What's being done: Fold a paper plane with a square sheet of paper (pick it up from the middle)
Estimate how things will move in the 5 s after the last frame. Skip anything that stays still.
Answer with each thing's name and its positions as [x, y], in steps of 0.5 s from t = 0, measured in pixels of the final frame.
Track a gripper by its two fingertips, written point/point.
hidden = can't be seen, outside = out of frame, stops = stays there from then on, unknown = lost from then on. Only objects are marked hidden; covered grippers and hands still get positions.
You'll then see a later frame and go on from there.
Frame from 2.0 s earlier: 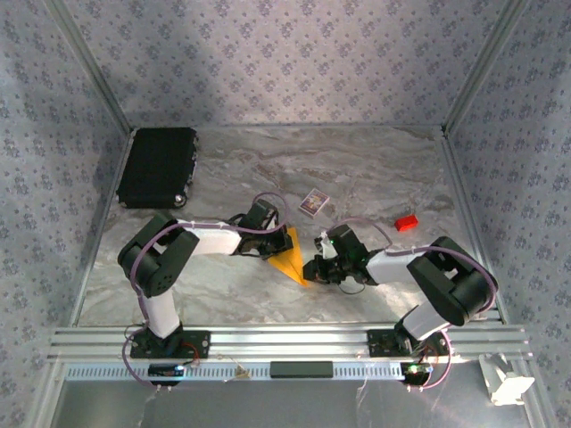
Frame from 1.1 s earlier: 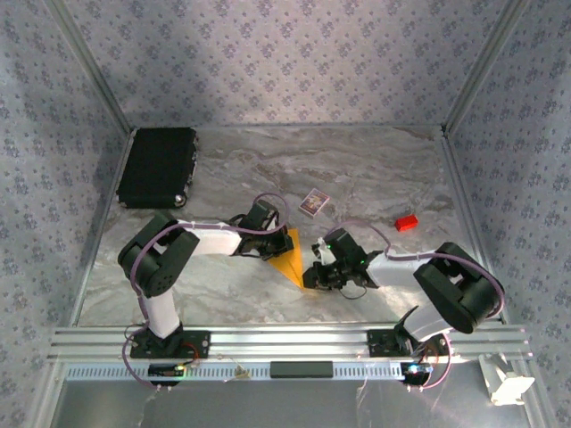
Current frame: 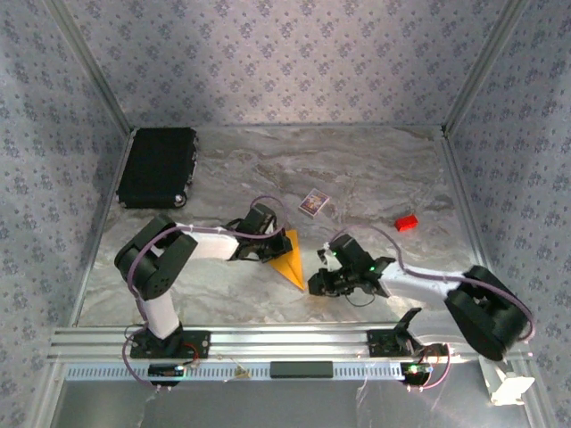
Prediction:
robot's right gripper: [308, 290]/[311, 290] [298, 271]/[299, 271] [291, 271]/[291, 271] [290, 280]/[290, 280] [294, 291]/[294, 291] [299, 300]/[299, 300] [302, 281]/[302, 281] [291, 272]/[291, 272] stops

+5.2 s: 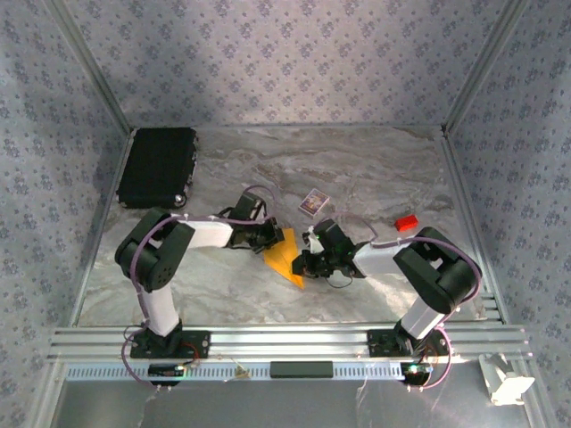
robot's left gripper: [282, 240]/[282, 240] [273, 226]/[273, 226] [267, 221]/[267, 221] [285, 233]/[285, 233] [286, 240]/[286, 240] stops
robot's right gripper: [293, 272]/[293, 272] [295, 269]/[295, 270] [295, 270]/[296, 270] [295, 271]/[296, 271] [297, 271]/[298, 271] [285, 256]/[285, 256] [292, 265]/[292, 265] [302, 282]/[302, 282] [312, 286]/[312, 286] [310, 265]/[311, 265] [300, 261]/[300, 261]

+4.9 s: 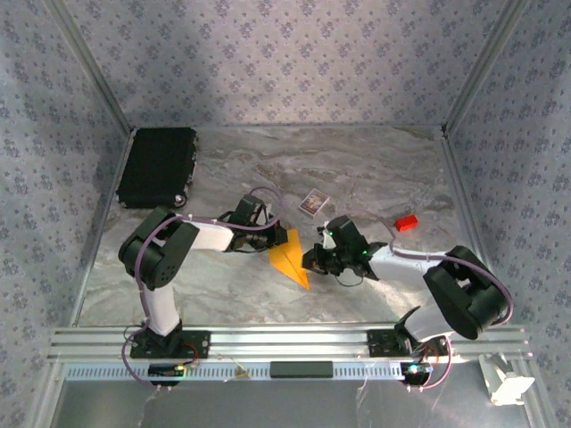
robot's left gripper: [287, 240]/[287, 240] [287, 240]/[287, 240] [287, 240]/[287, 240] [290, 241]/[290, 241] [291, 247]/[291, 247] [281, 238]/[281, 238] [273, 232]/[273, 232] [275, 227]/[275, 227] [288, 242]/[288, 242] stops
robot's right gripper: [302, 264]/[302, 264] [292, 261]/[292, 261] [295, 271]/[295, 271] [295, 270]/[295, 270] [296, 271]/[296, 271] [296, 271]/[296, 271] [296, 271]/[296, 271] [296, 273]/[296, 273] [298, 272]/[298, 272] [312, 278]/[317, 280] [311, 286]/[316, 289]

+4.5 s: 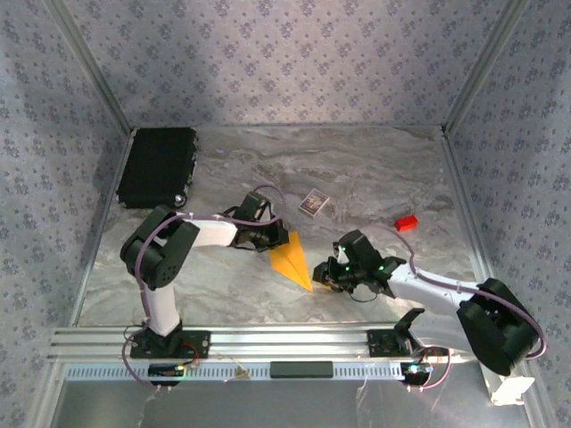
orange folded paper: [289, 259] [290, 259] [291, 259] [291, 258] [291, 257] [304, 248] [336, 226] [329, 233] [310, 248] [305, 261] [305, 258]
robot's left gripper: [288, 242]/[288, 242] [288, 242]/[288, 242] [288, 241]/[288, 241] [289, 241]/[289, 241] [289, 241]/[289, 241] [282, 238]/[290, 234] [266, 226]/[279, 221] [248, 222]/[265, 217] [232, 229]/[251, 221] [235, 231]/[254, 224] [247, 239]/[261, 234]
robot's right gripper: [312, 278]/[317, 281] [311, 286]/[316, 289] [309, 285]/[314, 289] [307, 276]/[312, 279] [306, 269]/[308, 271] [311, 269]/[311, 270] [346, 251]/[346, 251] [359, 253]/[359, 253] [318, 271]/[320, 270] [303, 270]/[311, 268] [306, 270]/[310, 270]

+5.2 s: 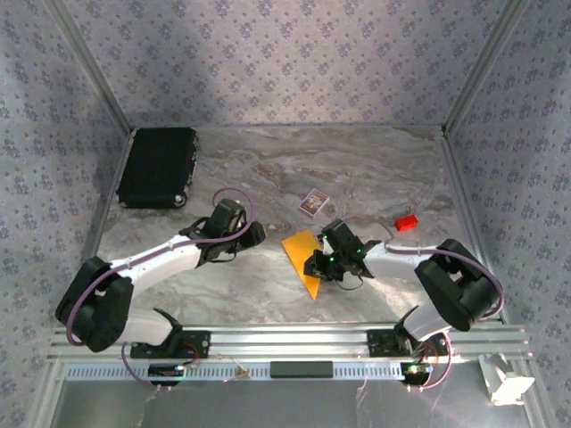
orange folded paper: [304, 259] [318, 264] stops
robot's left gripper: [249, 239]/[261, 234] [259, 235]/[265, 233] [293, 236]/[295, 235] [306, 240]/[307, 239] [314, 245]/[315, 245] [314, 247]/[314, 247] [310, 251]/[310, 251] stops
robot's right gripper: [305, 273]/[308, 274] [308, 270]/[314, 276] [332, 255]/[336, 259] [339, 262]/[345, 265] [340, 259]/[346, 263] [335, 265]/[342, 269] [332, 265]/[341, 271] [331, 261]/[339, 268] [331, 259]/[339, 266] [329, 259]/[335, 265] [325, 252]/[331, 257]

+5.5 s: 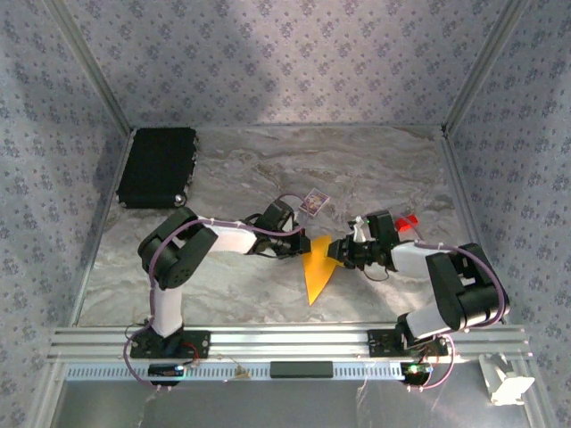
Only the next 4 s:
orange folded paper: [318, 265] [319, 261] [319, 259] [319, 259] [319, 259] [319, 259] [318, 256] [317, 252] [317, 251]
robot's left gripper: [310, 250]/[310, 250] [308, 246]/[311, 245] [308, 252]/[309, 252] [309, 252]/[309, 252] [309, 252]/[309, 252] [309, 252]/[309, 252] [300, 244]/[309, 242] [308, 263]/[320, 270] [303, 268]/[314, 276]

